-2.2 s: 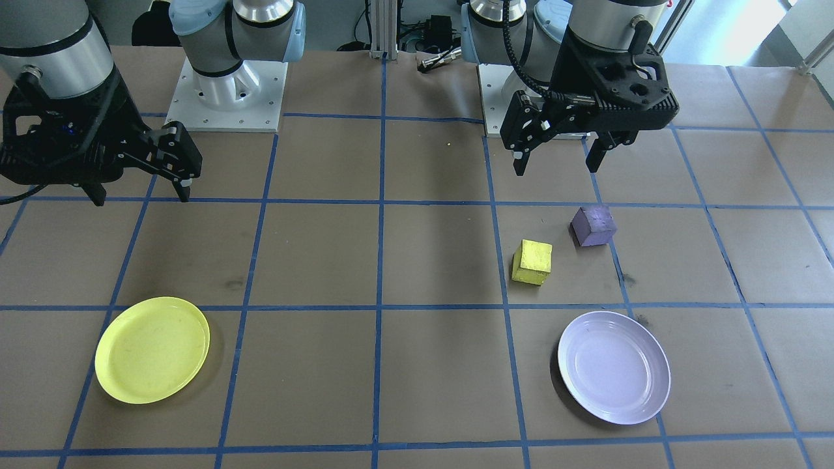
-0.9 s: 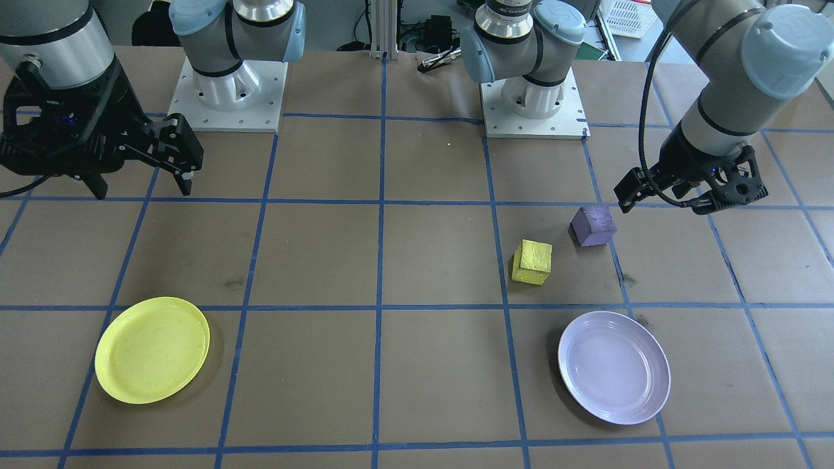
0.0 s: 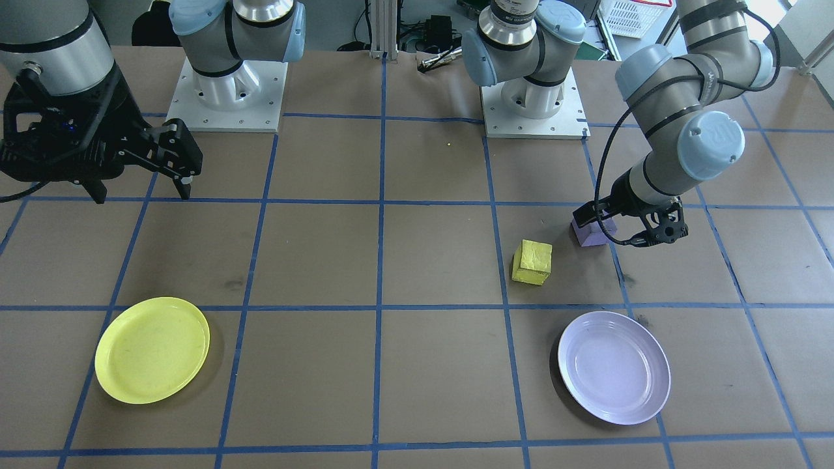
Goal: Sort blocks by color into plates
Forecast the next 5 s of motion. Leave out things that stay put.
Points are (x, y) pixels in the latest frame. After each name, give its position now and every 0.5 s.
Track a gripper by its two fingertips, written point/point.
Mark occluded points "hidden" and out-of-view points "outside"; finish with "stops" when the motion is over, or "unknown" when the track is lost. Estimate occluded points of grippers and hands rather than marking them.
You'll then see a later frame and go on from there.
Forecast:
purple block: (593, 225) (593, 225) (593, 225) (593, 225) (593, 225) (593, 225) (598, 225) (604, 225) (614, 250) (629, 296) (643, 340)
robot's left gripper: (620, 213)/(580, 225) (617, 222)/(577, 233) (620, 223)/(579, 231) (632, 219)/(591, 227) (631, 219)/(591, 228) (621, 221)/(584, 229) (599, 224)/(587, 227) (598, 224)/(598, 224) (633, 229)/(633, 229) (647, 292)/(647, 292) (643, 340)/(643, 340)

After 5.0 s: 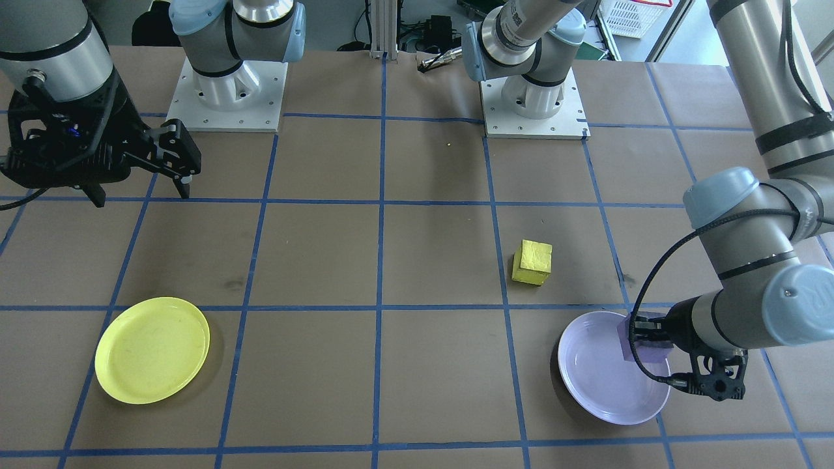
purple block: (644, 339) (632, 357) (619, 376) stops
yellow block: (532, 262) (532, 262) (532, 262) (532, 262) (532, 262) (532, 262) (532, 262) (532, 262) (530, 262) (492, 259) (454, 256)
robot's left gripper: (643, 339)/(643, 339) (648, 356)/(622, 353) (657, 370)/(610, 364) (664, 361)/(611, 355) (603, 295)/(549, 287) (565, 268)/(516, 254) (568, 265)/(522, 253) (564, 257)/(519, 248) (539, 263)/(532, 262) (535, 266)/(535, 266) (481, 258)/(481, 258)

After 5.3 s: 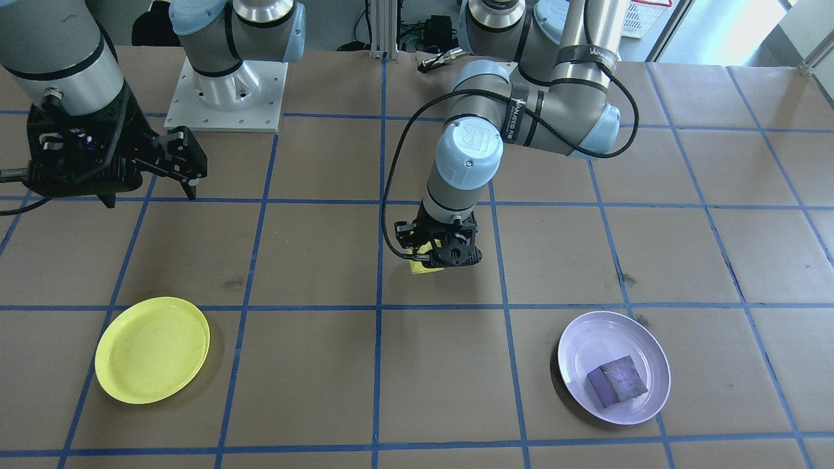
yellow block: (427, 254) (387, 252) (346, 249) (335, 252) stops
robot's left gripper: (426, 250)/(426, 250) (371, 241)/(371, 241) (357, 239)/(314, 244) (355, 242)/(308, 244) (376, 248)/(325, 246) (483, 216)/(427, 212) (560, 156)/(498, 152) (598, 131)/(531, 132) (649, 124)/(575, 127) (665, 128)/(589, 129) (679, 129)/(598, 130)
robot's right gripper: (190, 194)/(115, 201) (185, 191)/(109, 203) (185, 192)/(109, 206) (184, 192)/(108, 206) (185, 193)/(111, 206) (206, 189)/(137, 195) (259, 195)/(197, 202) (318, 218)/(263, 223) (351, 241)/(301, 247) (348, 251)/(300, 256) (348, 254)/(305, 259)

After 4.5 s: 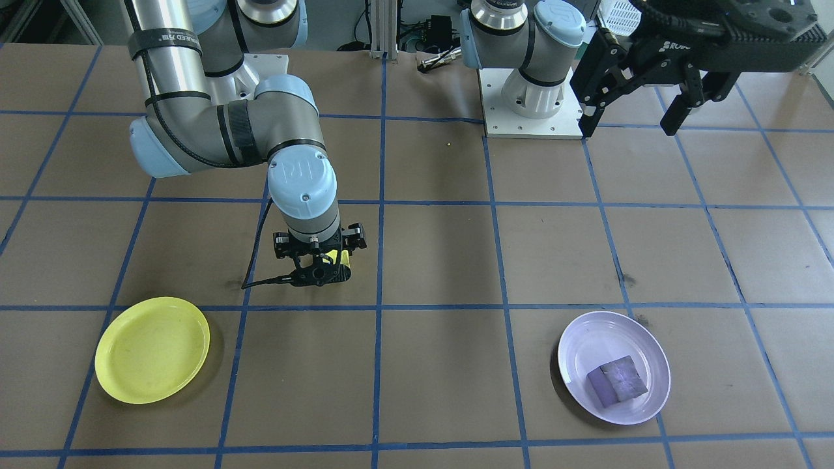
yellow block: (332, 258) (334, 258) (335, 259) (335, 260) (259, 288) (185, 316) (176, 333) (168, 349) (164, 357) stops
robot's left gripper: (665, 128)/(588, 129) (678, 129)/(597, 130) (686, 136)/(604, 138) (680, 134)/(598, 136) (673, 129)/(593, 131) (672, 127)/(592, 129) (668, 127)/(589, 129) (668, 127)/(589, 128) (668, 127)/(589, 128) (668, 127)/(589, 129) (669, 136)/(591, 138)
robot's right gripper: (348, 250)/(300, 256) (350, 253)/(304, 259) (328, 257)/(328, 257) (337, 255)/(337, 255) (299, 271)/(299, 271) (187, 306)/(187, 306) (162, 336)/(150, 337) (180, 339)/(124, 343) (156, 326)/(93, 330) (170, 238)/(105, 237) (195, 163)/(129, 162)

